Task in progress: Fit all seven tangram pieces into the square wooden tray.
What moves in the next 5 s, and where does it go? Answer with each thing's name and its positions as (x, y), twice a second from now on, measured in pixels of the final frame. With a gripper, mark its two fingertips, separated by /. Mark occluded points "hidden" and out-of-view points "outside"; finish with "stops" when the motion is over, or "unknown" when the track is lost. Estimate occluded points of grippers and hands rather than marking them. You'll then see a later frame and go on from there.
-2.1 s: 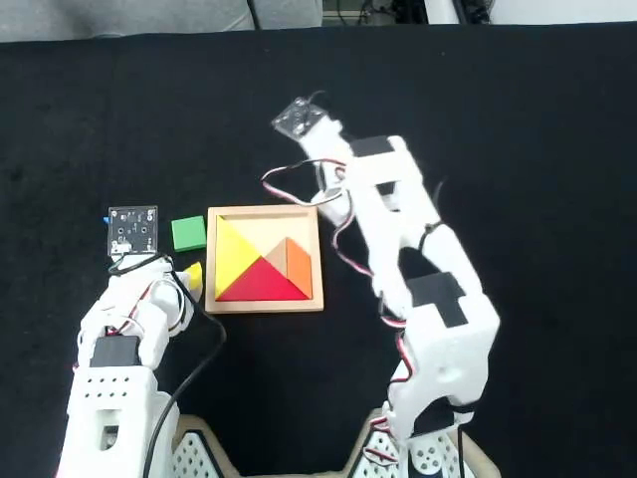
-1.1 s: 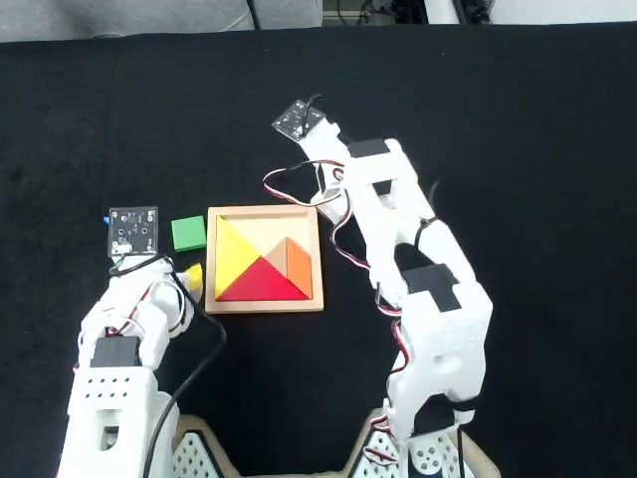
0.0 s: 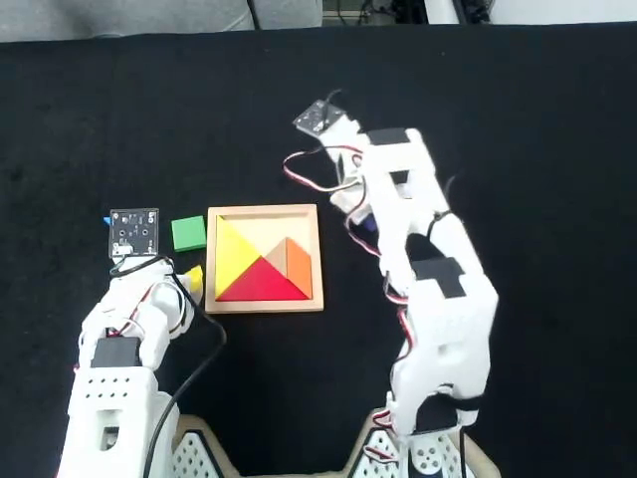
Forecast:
purple triangle: (374, 217) (327, 203) (311, 216) (307, 229) (301, 231) (300, 230) (306, 227) (306, 228) (304, 222) (302, 226) (300, 229)
right gripper: (371, 219)/(385, 207) (322, 207)/(336, 195) (306, 220)/(320, 208) (301, 232)/(315, 220) (295, 233)/(309, 221) (293, 231)/(308, 220) (298, 223)/(314, 214) (298, 223)/(314, 214) (298, 219)/(313, 210) (296, 222)/(311, 213) (293, 224)/(308, 214)

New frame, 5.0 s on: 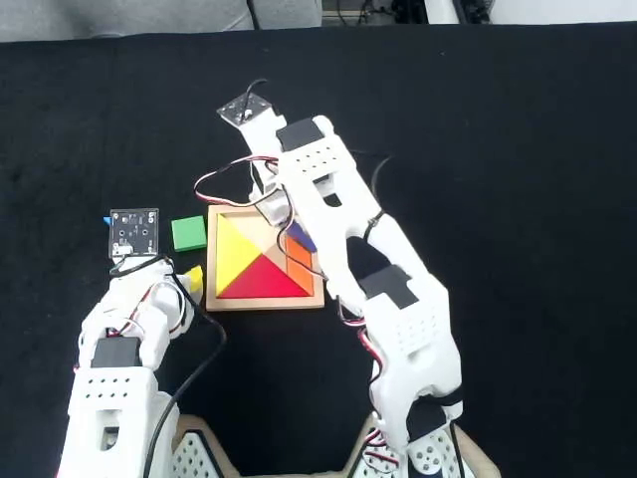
right gripper: (293, 224)/(308, 214) (300, 225)/(315, 215) (308, 226)/(322, 216) (315, 229)/(328, 218) (315, 234)/(329, 224) (309, 229)/(321, 219) (297, 240)/(308, 229) (298, 268)/(305, 256) (311, 275)/(315, 263) (303, 271)/(307, 259) (298, 262)/(303, 251)

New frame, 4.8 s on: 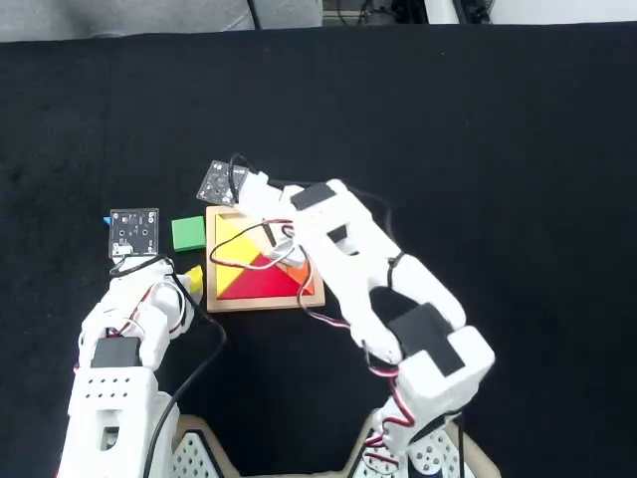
purple triangle: hidden hidden (298, 221) (298, 220) (298, 220) (296, 220) (291, 220) (290, 220) (292, 235) (293, 242) (293, 243)
square wooden tray: (264, 256) (264, 255) (264, 253) (264, 253) (264, 253) (264, 253) (264, 253) (264, 253) (261, 266) (261, 272) (261, 273)
large yellow triangle: (233, 255) (233, 254) (232, 253) (232, 253) (232, 253) (232, 253) (232, 253) (232, 253) (231, 263) (230, 269) (230, 270)
large red triangle: (263, 281) (263, 280) (264, 278) (264, 278) (264, 278) (264, 278) (264, 278) (264, 278) (260, 291) (259, 298) (259, 299)
orange parallelogram: (300, 264) (300, 262) (299, 260) (299, 260) (299, 260) (299, 260) (299, 260) (299, 260) (297, 277) (297, 283) (297, 284)
small tan triangle: (278, 253) (278, 252) (277, 250) (277, 250) (277, 250) (277, 250) (277, 250) (277, 250) (276, 265) (276, 271) (276, 272)
right gripper: (299, 263)/(304, 252) (298, 261)/(303, 250) (302, 247)/(308, 236) (319, 232)/(325, 222) (332, 226)/(339, 216) (330, 225)/(338, 215) (315, 205)/(323, 196) (287, 206)/(295, 197) (284, 219)/(292, 211) (301, 196)/(310, 188) (333, 236)/(344, 228)

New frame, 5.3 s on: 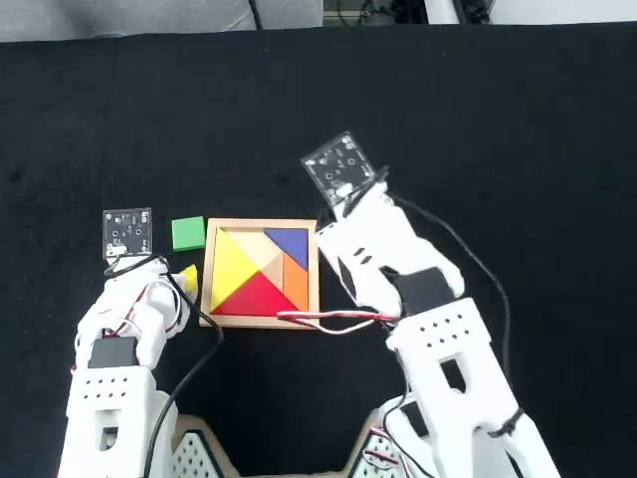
green square: (188, 233) (188, 233) (188, 233) (188, 233) (187, 234) (173, 238) (169, 239) (187, 237) (208, 234) (230, 231) (244, 236)
left gripper: (147, 295)/(191, 291) (152, 251)/(202, 251) (156, 240)/(205, 235) (159, 232)/(208, 224) (155, 238)/(205, 232) (150, 243)/(192, 237) (150, 245)/(190, 238) (170, 238)/(207, 238) (194, 229)/(227, 239) (218, 220)/(248, 239) (231, 226)/(261, 246)
right gripper: (354, 281)/(366, 274) (363, 254)/(375, 249) (363, 254)/(375, 249) (363, 254)/(375, 249) (363, 254)/(375, 249) (363, 254)/(375, 249) (363, 254)/(375, 249) (378, 252)/(390, 248) (397, 249)/(409, 246) (416, 246)/(428, 245) (419, 246)/(431, 245)

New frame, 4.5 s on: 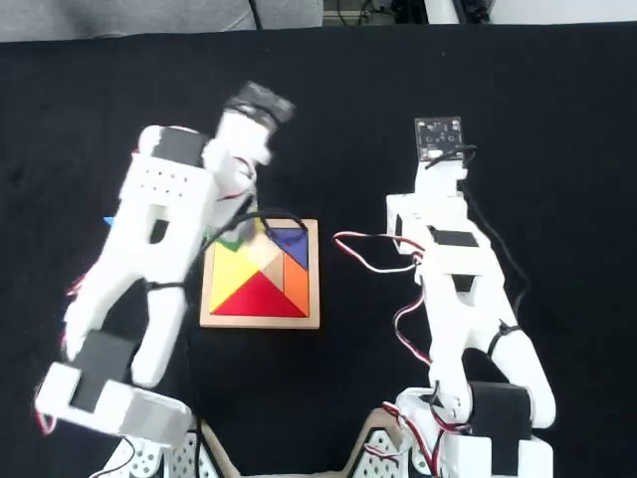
green square: (230, 231) (244, 236) (255, 239) (253, 241) (255, 247) (258, 247) (262, 249) stops
left gripper: (218, 220)/(248, 239) (231, 226)/(261, 246) (241, 229)/(271, 251) (239, 231)/(270, 253) (241, 237)/(272, 260) (243, 236)/(278, 264) (237, 229)/(278, 260) (226, 217)/(269, 246) (229, 223)/(270, 252) (230, 226)/(271, 255) (211, 218)/(254, 241)

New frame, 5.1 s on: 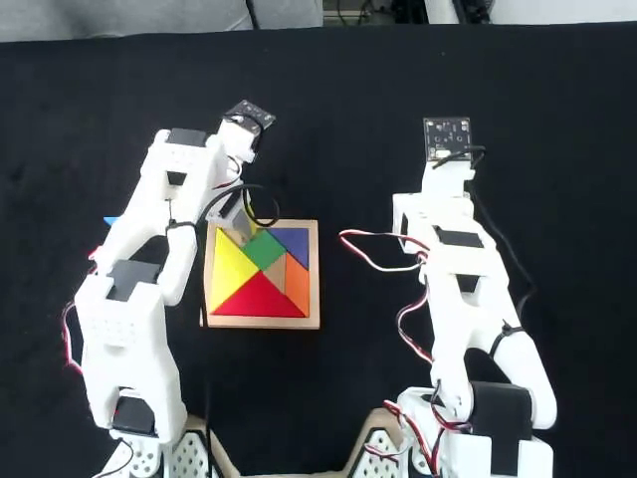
light blue triangle: (124, 224) (124, 224) (124, 224) (126, 225) (131, 228) stops
left gripper: (206, 216)/(250, 238) (166, 204)/(210, 223) (102, 188)/(146, 208) (48, 184)/(91, 207) (65, 204)/(107, 228) (78, 215)/(123, 233) (112, 228)/(159, 236) (117, 235)/(166, 235) (116, 240)/(164, 238) (116, 239)/(159, 236) (116, 239)/(153, 235)

